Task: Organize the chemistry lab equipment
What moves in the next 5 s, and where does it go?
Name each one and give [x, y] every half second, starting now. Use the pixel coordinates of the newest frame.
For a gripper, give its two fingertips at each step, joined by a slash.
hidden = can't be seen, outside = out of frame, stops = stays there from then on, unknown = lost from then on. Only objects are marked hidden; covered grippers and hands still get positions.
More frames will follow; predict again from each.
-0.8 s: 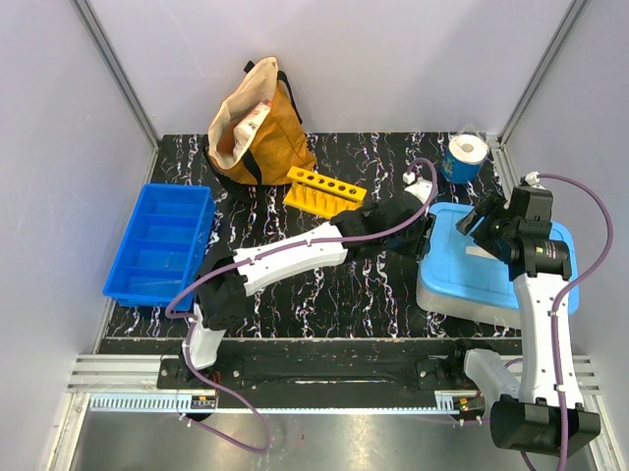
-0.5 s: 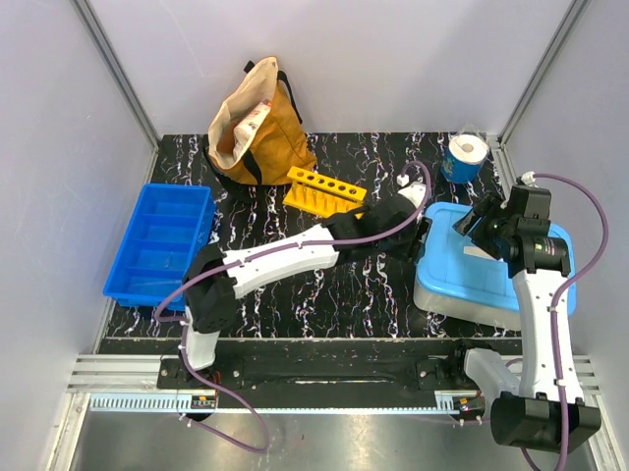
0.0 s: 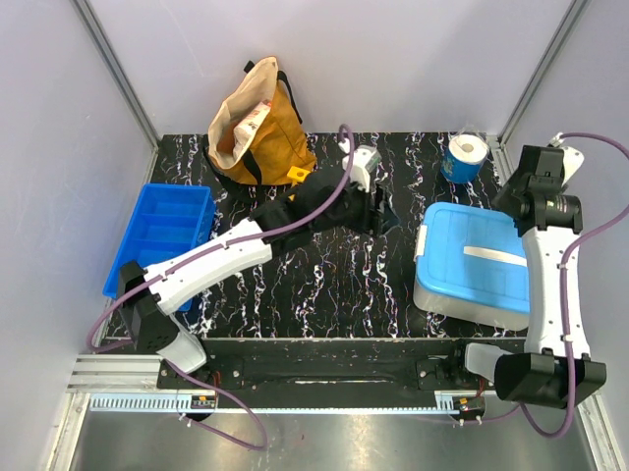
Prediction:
storage box with light blue lid: [492, 264] [492, 264] [492, 264] [481, 262] [450, 257] [435, 255] [433, 255] [431, 254] [427, 253] [423, 252] [420, 250]
robot's left gripper: [379, 213]/[399, 221] [361, 230]/[380, 238] [369, 238]/[387, 246] [370, 227]/[389, 235] [363, 229]/[384, 237] [350, 229]/[371, 236] [349, 231]/[368, 238] [349, 232]/[368, 239] [349, 236]/[367, 243] [348, 235]/[366, 242] [346, 233]/[363, 239]
robot's right gripper: [506, 202]/[525, 213] [565, 247]/[572, 251] [573, 259]/[575, 260] [576, 257]/[578, 258] [530, 254]/[534, 256] [511, 235]/[538, 255] [511, 226]/[538, 252] [494, 238]/[512, 267] [487, 235]/[501, 261] [494, 236]/[504, 252] [492, 238]/[499, 247]

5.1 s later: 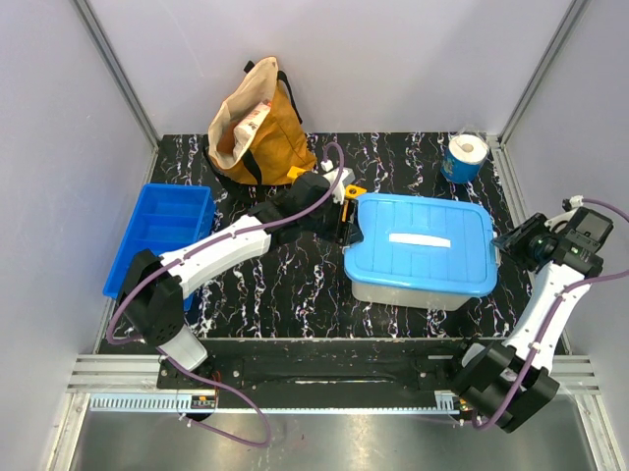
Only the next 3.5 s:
storage box with light blue lid: [420, 249] [420, 246] [421, 243] [458, 257] [482, 267] [493, 274] stops
robot's left gripper: [346, 233]/[363, 239] [348, 232]/[365, 237] [351, 228]/[368, 232] [378, 235]/[393, 240] [405, 254]/[418, 260] [402, 249]/[422, 258] [286, 171]/[317, 184] [237, 221]/[270, 237]
robot's right gripper: [492, 240]/[498, 248] [490, 236]/[496, 241] [488, 233]/[494, 237] [491, 235]/[497, 239] [504, 231]/[511, 236] [473, 198]/[493, 210] [405, 212]/[433, 220] [405, 210]/[429, 215]

